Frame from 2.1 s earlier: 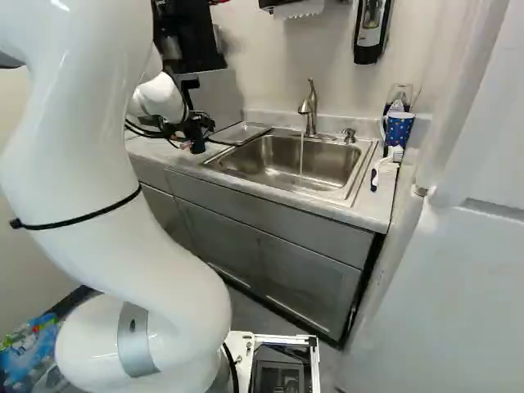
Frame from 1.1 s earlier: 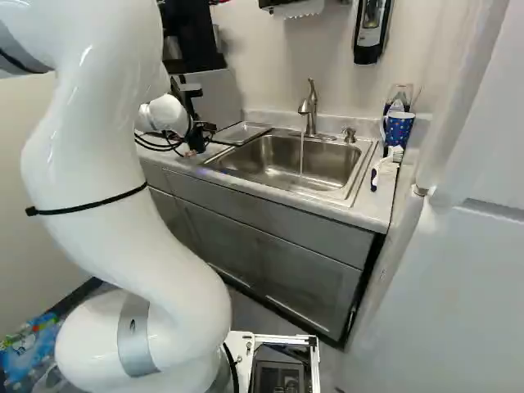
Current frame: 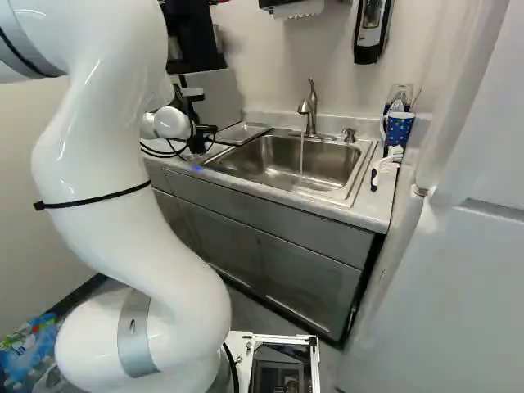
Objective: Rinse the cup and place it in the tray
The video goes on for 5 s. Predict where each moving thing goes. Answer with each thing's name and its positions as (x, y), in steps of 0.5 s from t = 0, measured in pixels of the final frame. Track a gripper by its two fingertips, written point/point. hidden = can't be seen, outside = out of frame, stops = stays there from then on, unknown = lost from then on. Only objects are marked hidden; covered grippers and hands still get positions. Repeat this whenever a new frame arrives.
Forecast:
black cup: (196, 138) (196, 138) (196, 138) (196, 138) (198, 135) (204, 128) (213, 118) (224, 114) (235, 112) (246, 110) (257, 112)
black robot gripper: (188, 128)/(215, 132) (188, 129)/(214, 133) (189, 130)/(211, 133) (190, 130)/(207, 133) (193, 128)/(207, 131) (198, 122)/(213, 124) (207, 112)/(223, 114) (217, 109)/(234, 111) (228, 108)/(245, 110) (238, 106)/(256, 109) (250, 108)/(268, 111)

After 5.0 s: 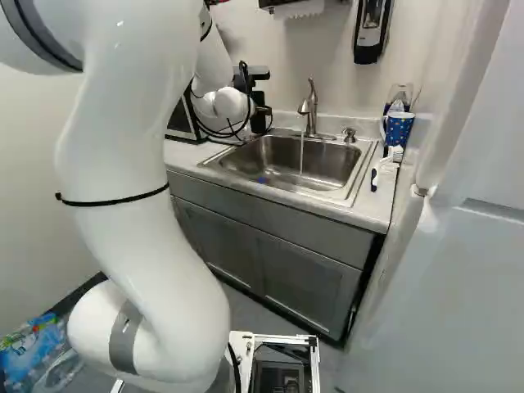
black cup: (257, 112) (267, 123) (272, 133) (274, 137) (275, 140) (276, 145) (277, 147) (278, 147) (279, 147) (287, 147) (295, 149)
black robot gripper: (250, 108)/(268, 111) (260, 118)/(278, 121) (265, 127)/(284, 130) (267, 130)/(286, 133) (268, 133)/(287, 136) (268, 138)/(287, 141) (269, 141)/(288, 144) (270, 141)/(289, 145) (271, 142)/(290, 145) (278, 143)/(298, 147) (287, 145)/(306, 148)

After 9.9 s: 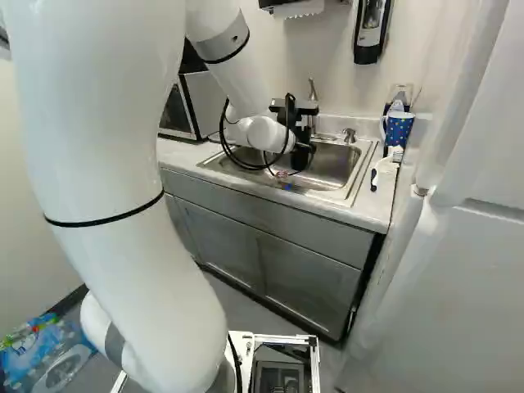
black cup: (300, 148) (300, 148) (300, 148) (300, 148) (300, 148) (300, 148) (300, 148) (297, 148) (294, 148) (285, 144) (273, 139)
black robot gripper: (292, 144)/(312, 147) (292, 144)/(312, 147) (292, 144)/(312, 147) (292, 144)/(312, 147) (292, 144)/(312, 147) (292, 144)/(312, 147) (292, 144)/(311, 147) (289, 144)/(308, 147) (285, 143)/(305, 147) (277, 140)/(297, 143) (266, 134)/(285, 137)

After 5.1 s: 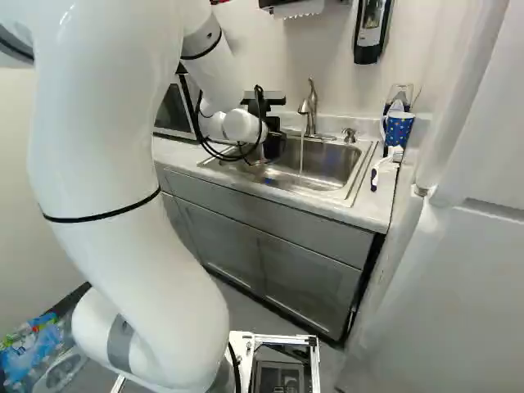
black cup: (271, 138) (266, 128) (264, 120) (263, 116) (263, 114) (263, 113) (263, 112) (264, 109) (264, 108) stops
black robot gripper: (264, 133)/(282, 136) (259, 123)/(278, 126) (257, 115)/(276, 118) (256, 111)/(275, 113) (256, 109)/(274, 112) (256, 108)/(274, 114) (257, 105)/(273, 117) (259, 103)/(272, 119) (262, 100)/(270, 119) (264, 99)/(267, 118) (266, 97)/(265, 117)

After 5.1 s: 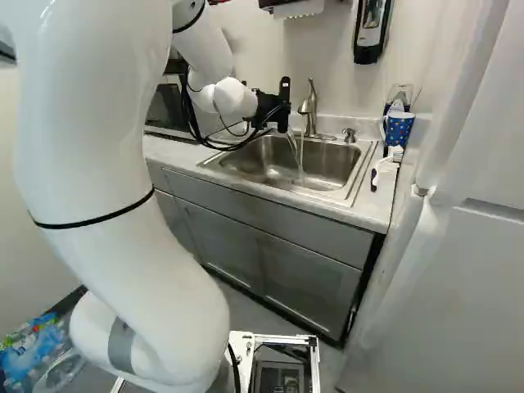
black robot gripper: (267, 97)/(264, 116) (270, 96)/(262, 115) (271, 96)/(261, 114) (271, 96)/(261, 114) (268, 96)/(263, 116) (266, 98)/(266, 118) (263, 99)/(268, 118) (261, 101)/(270, 119) (258, 104)/(272, 118) (257, 106)/(274, 116) (256, 108)/(274, 113)

